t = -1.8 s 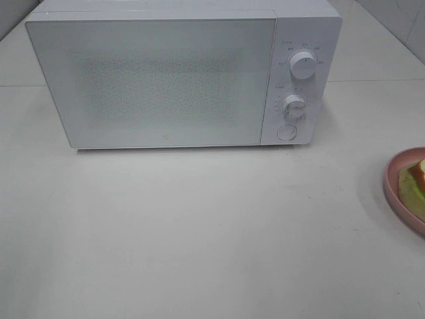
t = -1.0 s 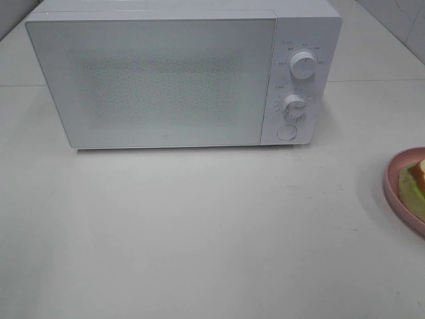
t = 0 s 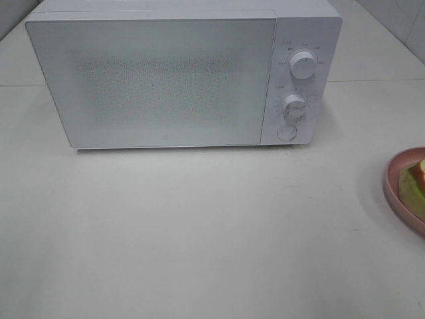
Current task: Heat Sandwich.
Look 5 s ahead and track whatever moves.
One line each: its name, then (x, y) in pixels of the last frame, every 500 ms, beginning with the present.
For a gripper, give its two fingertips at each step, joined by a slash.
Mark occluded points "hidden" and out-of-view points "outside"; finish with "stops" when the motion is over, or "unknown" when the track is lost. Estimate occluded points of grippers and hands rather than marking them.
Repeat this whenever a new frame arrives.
black robot gripper: outside outside (376, 73)/(381, 70) (353, 93)/(359, 90) (316, 118)/(323, 117) (291, 143)/(298, 142) (286, 150)/(292, 150) (294, 139)/(299, 137) (301, 142)/(304, 138) (306, 158)/(306, 153) (308, 163)/(308, 158)

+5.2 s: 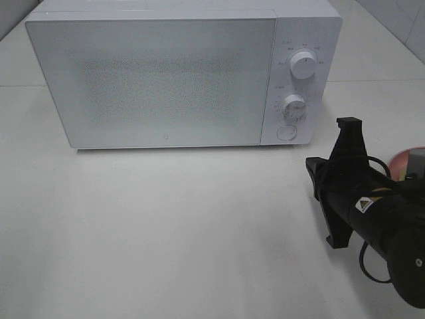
white microwave door: (157, 84) (157, 84) (157, 84) (157, 84) (149, 97) (128, 130) (105, 148) (97, 153) stops
black robot gripper: (308, 164)/(308, 159) (297, 146)/(297, 141) (289, 136)/(289, 131) (285, 135)/(285, 130) (283, 134)/(283, 129) (282, 134)/(282, 129) (282, 134)/(282, 129) (286, 133)/(286, 127) (295, 136)/(296, 131) (308, 168)/(309, 163) (321, 200)/(323, 196)

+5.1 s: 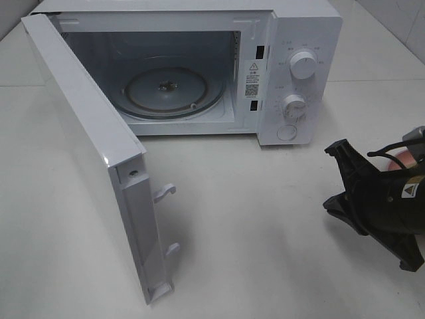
black robot gripper: (324, 207)/(326, 202) (328, 215)/(344, 222) (346, 217)/(371, 233) (385, 211)/(409, 231) (388, 208)/(418, 197) (373, 196)/(403, 181) (366, 204)/(403, 186) (368, 213)/(405, 196) (385, 210)/(397, 201) (396, 211)/(405, 202) (409, 212)/(414, 203)

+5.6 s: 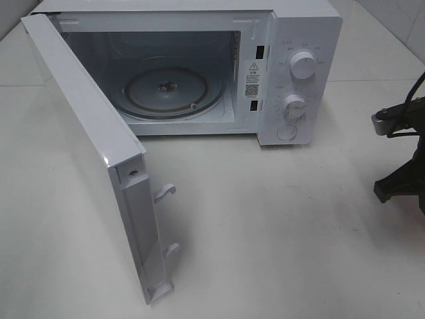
pink plate: hidden hidden (424, 171) (418, 183) (380, 179) (342, 175) (306, 170) (285, 164) (265, 158) (251, 151) (236, 143)
sandwich: hidden hidden hidden (421, 173) (385, 170) (349, 168) (314, 165) (285, 157) (264, 151) (251, 144) (237, 137)
black robot gripper: (424, 214)/(424, 205) (424, 225)/(424, 215) (424, 216)/(424, 206) (415, 223)/(420, 213) (390, 222)/(394, 211) (365, 222)/(368, 210) (342, 219)/(344, 208) (327, 210)/(329, 198) (312, 200)/(314, 188) (297, 188)/(300, 178) (283, 177)/(286, 167)

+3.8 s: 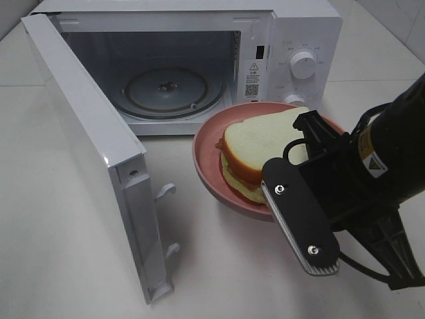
pink plate: (271, 161) (256, 154) (242, 146) (226, 138) (201, 123) (184, 117) (173, 111) (167, 102) (165, 95) (165, 89) (166, 88)
sandwich: (270, 154) (256, 147) (243, 140) (227, 132) (203, 118) (186, 112) (176, 107) (170, 99) (169, 91) (169, 85) (169, 84)
black robot gripper: (317, 204)/(320, 193) (303, 193)/(306, 182) (289, 182)/(292, 171) (272, 170)/(274, 160) (243, 152)/(245, 142) (221, 142)/(224, 133) (206, 135)/(209, 126) (195, 124)/(197, 116) (187, 115)/(189, 107) (184, 111)/(185, 103) (183, 110)/(184, 102)

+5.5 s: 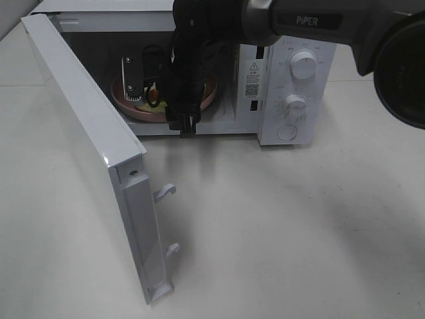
black robot gripper: (179, 120)/(181, 93) (185, 122)/(187, 76) (204, 124)/(205, 70) (219, 131)/(226, 60) (235, 140)/(249, 57) (248, 150)/(278, 59) (279, 165)/(320, 74) (336, 175)/(371, 117) (422, 203)/(424, 146) outside outside

